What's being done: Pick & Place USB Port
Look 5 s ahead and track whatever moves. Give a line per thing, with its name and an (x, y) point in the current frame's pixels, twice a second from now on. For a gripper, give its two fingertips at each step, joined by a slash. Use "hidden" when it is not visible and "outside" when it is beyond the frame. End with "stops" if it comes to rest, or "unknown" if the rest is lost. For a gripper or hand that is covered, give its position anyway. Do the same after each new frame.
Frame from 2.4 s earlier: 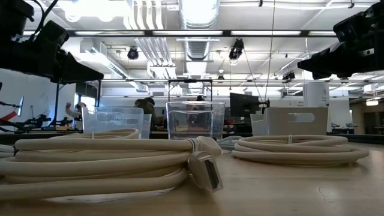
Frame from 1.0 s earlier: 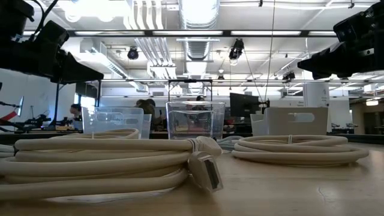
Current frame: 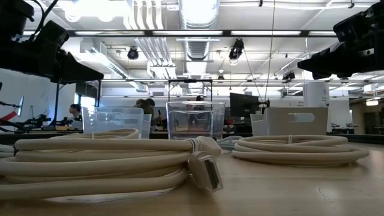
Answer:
coiled white cable: (94, 142) (94, 142) (94, 142) (94, 142) (94, 142) (94, 142) (94, 142) (94, 142) (94, 142) (89, 142) (103, 129)
robot's left gripper: (99, 82)/(99, 82) (99, 82)/(99, 82) (100, 80)/(100, 80) (102, 71)/(102, 69) (110, 39)/(109, 35) (127, 55)/(126, 49) (139, 84)/(137, 82) (140, 104)/(135, 105) (136, 125)/(131, 128) (126, 139)/(120, 144) (126, 138)/(126, 138)
robot's right gripper: (300, 65)/(299, 65) (300, 65)/(299, 65) (300, 65)/(299, 65) (299, 56)/(298, 57) (301, 23)/(298, 26) (299, 29)/(292, 36) (297, 29)/(291, 35) (298, 23)/(292, 30) (296, 12)/(290, 19) (283, 21)/(278, 26) (280, 22)/(275, 27)

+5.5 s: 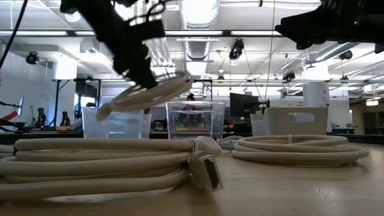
coiled white cable: (147, 95) (166, 67) (152, 72) (133, 84) (124, 97) (122, 103) (119, 106) (116, 109) (114, 115) (113, 122) (112, 128)
translucent plastic bin: (116, 125) (116, 125) (116, 125) (116, 125) (116, 125) (116, 125) (115, 125) (115, 125) (113, 125) (111, 125) (109, 125)
robot's left gripper: (159, 87)/(159, 88) (156, 58)/(157, 58) (145, 59)/(146, 60) (120, 76)/(120, 77) (109, 89)/(110, 90) (118, 95)/(119, 95) (110, 98)/(111, 98) (109, 98)/(110, 99) (108, 99)/(110, 101) (108, 101)/(111, 104) (140, 84)/(143, 86)
robot's right gripper: (280, 23)/(275, 29) (279, 28)/(274, 34) stops

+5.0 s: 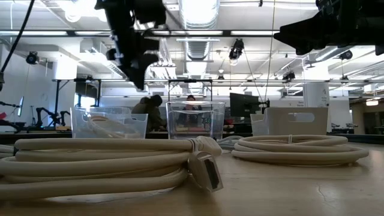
coiled white cable with capped plug: (104, 168) (104, 168) (104, 168) (104, 168) (106, 160) (116, 153) (145, 152) (156, 152) (152, 155) stops
robot's left gripper: (140, 84)/(143, 86) (177, 66)/(178, 63) (173, 84)/(173, 79) (164, 127)/(160, 122) (158, 152)/(147, 147) (160, 154)/(156, 154) (174, 138)/(173, 138) (175, 130)/(175, 130) (172, 131)/(170, 129) (171, 145)/(164, 142) (173, 150)/(165, 153)
robot's right gripper: (279, 31)/(274, 36) (279, 34)/(274, 39) (279, 34)/(274, 40) (276, 41)/(271, 46) stops

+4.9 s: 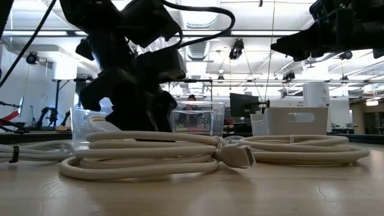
coiled white cable: (112, 128) (112, 128) (112, 128) (112, 128) (112, 128) (112, 128) (112, 128) (112, 128) (115, 129) (122, 129) (124, 130)
coiled white cable with capped plug: (152, 155) (155, 149) (188, 115) (177, 103) (165, 90) (151, 79) (129, 80) (113, 94) (105, 107) (111, 115) (112, 118)
translucent plastic bin: (109, 125) (109, 125) (109, 125) (109, 125) (109, 125) (109, 125) (109, 125) (109, 125) (111, 125) (118, 125) (119, 125)
robot's left gripper: (173, 150)/(163, 153) (174, 148)/(173, 148) (190, 102)/(190, 103) (175, 79)/(176, 80) (162, 63)/(163, 64) (144, 61)/(145, 63) (123, 61)/(124, 63) (104, 78)/(105, 79) (103, 88)/(104, 90) (107, 98)/(108, 101) (109, 94)/(111, 102)

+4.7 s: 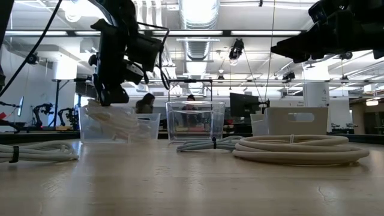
coiled white cable: (299, 150) (299, 150) (299, 150) (299, 150) (299, 150) (305, 149) (319, 145) (316, 109) (251, 71) (201, 64) (191, 99)
robot's left gripper: (103, 99)/(105, 104) (121, 87)/(125, 95) (163, 74)/(168, 78) (194, 77)/(199, 75) (202, 88)/(205, 82) (201, 90)/(204, 84) (200, 91)/(204, 85) (200, 91)/(204, 85) (200, 87)/(201, 79) (199, 86)/(200, 76) (198, 84)/(198, 74)
robot's right gripper: (276, 46)/(271, 50) (276, 46)/(271, 50) (275, 49)/(270, 54) (275, 72)/(268, 80) (276, 87)/(265, 96) (273, 144)/(263, 143) (268, 146)/(265, 146) (271, 98)/(271, 98) (239, 40)/(239, 39) (205, 50)/(205, 50) (197, 87)/(198, 87)

